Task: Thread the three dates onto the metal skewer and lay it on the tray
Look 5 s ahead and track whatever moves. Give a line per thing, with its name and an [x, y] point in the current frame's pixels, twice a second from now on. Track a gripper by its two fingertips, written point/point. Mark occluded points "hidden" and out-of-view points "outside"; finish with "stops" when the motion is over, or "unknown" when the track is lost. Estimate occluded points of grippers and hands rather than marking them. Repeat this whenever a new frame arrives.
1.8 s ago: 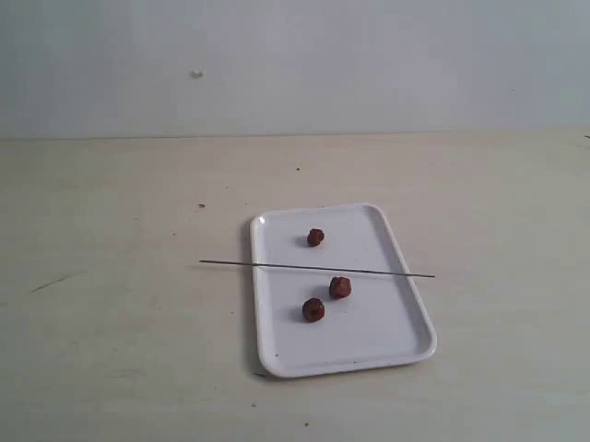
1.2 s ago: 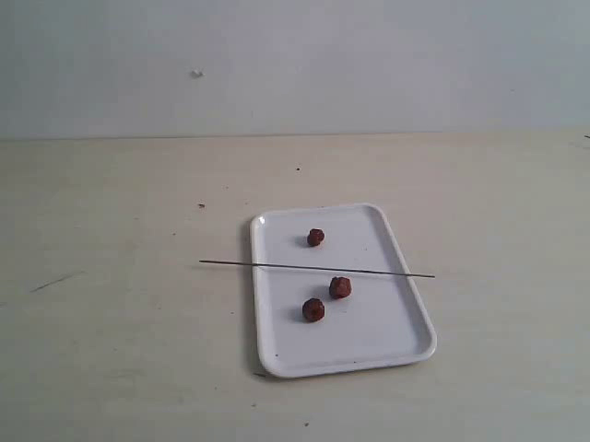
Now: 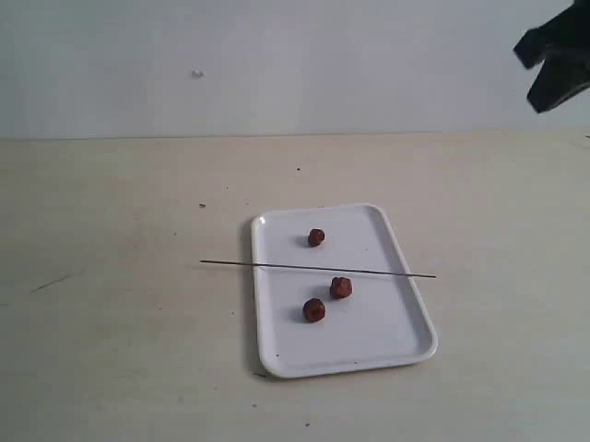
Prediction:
thin metal skewer: [317, 269] [317, 269] [317, 269] [317, 269] [317, 269] [317, 269] [317, 269] [317, 268] [319, 260] [388, 168] [481, 205]
robot's right gripper: [540, 102]/[541, 102] [451, 207]/[452, 198] [416, 228]/[413, 208] [384, 264]/[377, 237] [392, 277]/[385, 249] [383, 281]/[379, 254] [382, 287]/[379, 260] [380, 281]/[379, 264] [382, 270]/[381, 269] [421, 182]/[423, 181] [539, 261]/[541, 260]

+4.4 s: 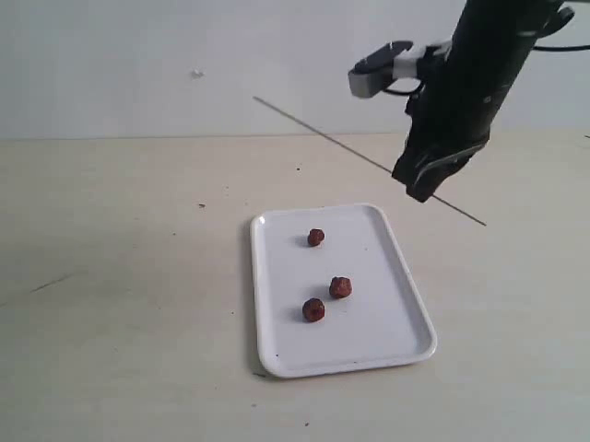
thin metal skewer: [370, 161] [462, 198] [500, 223] [509, 243] [515, 255] stops
robot's left gripper: outside outside outside outside outside [124, 194]/[125, 194] [256, 302]/[262, 302] [306, 291]/[348, 284] [311, 279]/[351, 273] [293, 282]/[335, 283] [293, 300]/[333, 300]
robot's right gripper: [417, 200]/[418, 199] [519, 235]/[520, 234] [579, 333]/[581, 331] [577, 339]/[579, 338] stops

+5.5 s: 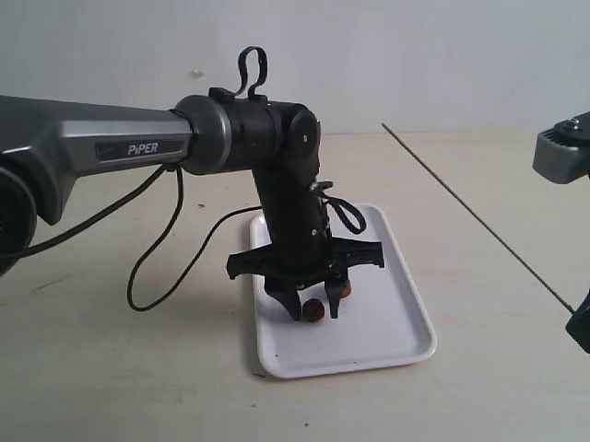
thin metal skewer: [515, 255] [515, 255] [515, 255] [515, 255] [515, 255] [520, 254] [523, 253] [531, 333] [489, 373] [465, 411] [449, 395]
dark red date: [313, 309] [313, 309] [313, 309] [313, 309] [312, 311] [311, 313] [312, 284] [287, 248] [309, 238] stops
robot's left gripper: [301, 316]/[341, 314] [301, 313]/[340, 311] [295, 322]/[334, 321] [295, 323]/[334, 322] [304, 323]/[327, 323] [307, 324]/[326, 324] [305, 285]/[318, 296] [290, 241]/[285, 257] [314, 233]/[301, 248] stops
robot's right gripper: [576, 339]/[578, 338] [576, 339]/[578, 338] [576, 339]/[578, 338] [577, 339]/[579, 338] [577, 339]/[579, 338] [581, 338]/[583, 337] [585, 337]/[587, 335] outside outside outside outside

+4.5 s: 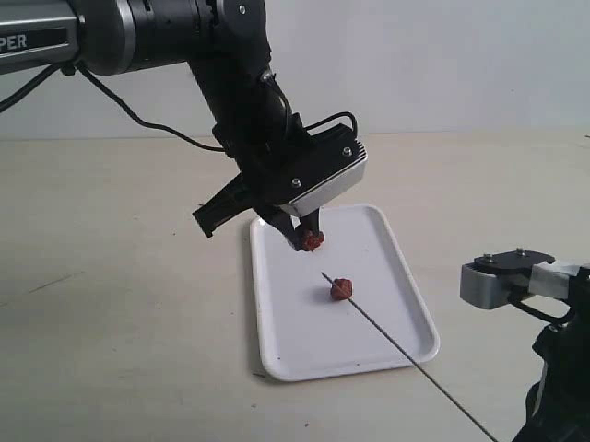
thin metal skewer: [465, 411] [449, 395] [444, 390] [433, 372] [432, 372] [434, 370] [432, 363] [423, 341] [408, 309] [388, 275] [380, 243]
dark red date: [308, 240] [307, 240] [305, 239] [307, 239] [311, 235] [311, 235] [312, 234] [313, 231] [323, 230] [338, 228] [348, 208]
robot's left gripper: [316, 235]/[299, 247] [315, 235]/[297, 246] [313, 235]/[295, 246] [313, 233]/[296, 244] [319, 228]/[301, 240] [318, 228]/[300, 239] [319, 228]/[302, 240] [324, 227]/[307, 239] [338, 228]/[322, 241] [351, 224]/[335, 238] [365, 205]/[332, 244]
robot's right gripper: outside outside outside outside outside outside outside [460, 410]/[462, 409] [404, 325]/[406, 324] [396, 306]/[398, 306] [393, 285]/[395, 285]

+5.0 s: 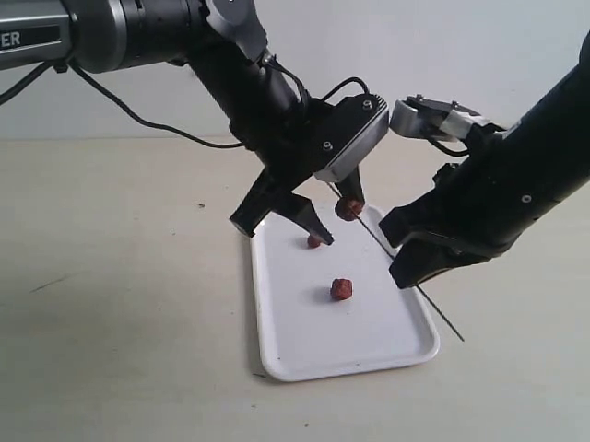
thin metal skewer: [380, 243] [380, 252] [386, 224] [445, 207] [512, 202] [551, 237] [556, 236] stops
dark red date: [348, 208] [344, 215] [355, 189] [411, 170] [473, 166] [511, 203] [516, 202] stops
robot's left gripper: [365, 205]/[332, 244] [383, 182]/[353, 234] [349, 121]/[332, 177] [284, 94]/[298, 135] [236, 167]/[277, 182] [302, 266]/[355, 286] [316, 279]/[369, 290] [316, 296]/[369, 304] [318, 287]/[370, 295] [313, 286]/[362, 295] [317, 290]/[354, 297]
robot's right gripper: [393, 285]/[395, 285] [394, 291]/[396, 291] [397, 280]/[399, 279] [464, 251]/[466, 251] [549, 256]/[551, 255] outside outside stops

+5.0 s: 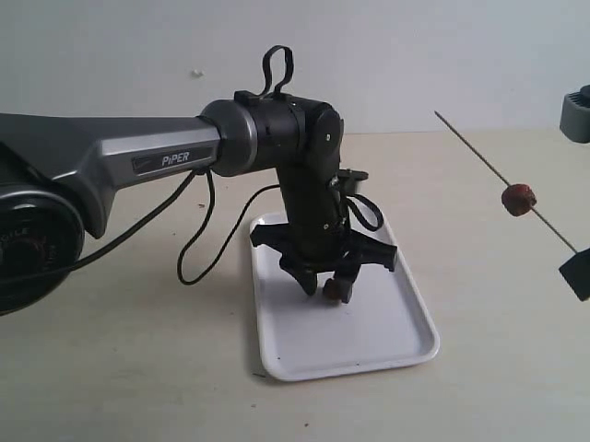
thin metal skewer: [559, 235] [559, 235] [556, 243] [554, 251] [551, 301] [497, 315] [446, 342] [431, 348] [416, 326] [408, 321] [395, 323]
dark red date: [518, 199] [518, 199] [515, 208] [511, 217] [504, 263] [455, 280] [401, 302] [388, 309] [378, 286] [373, 283] [361, 281]
dark red date: [334, 290] [328, 290] [322, 269] [316, 248] [311, 220] [311, 208] [295, 200] [307, 199] [304, 198] stops
robot's left gripper: [317, 290]/[354, 297] [320, 293]/[347, 299] [321, 293]/[346, 299] [313, 251]/[315, 272] [317, 220]/[308, 240] [325, 202]/[306, 222] [309, 196]/[288, 213] [319, 194]/[298, 211] [314, 192]/[292, 208] stops
robot's right gripper: outside outside outside outside outside [543, 389]/[545, 388] [485, 408]/[487, 407] [466, 414]/[469, 413] [434, 375]/[436, 374] [432, 382]/[434, 382] [414, 383]/[417, 383]

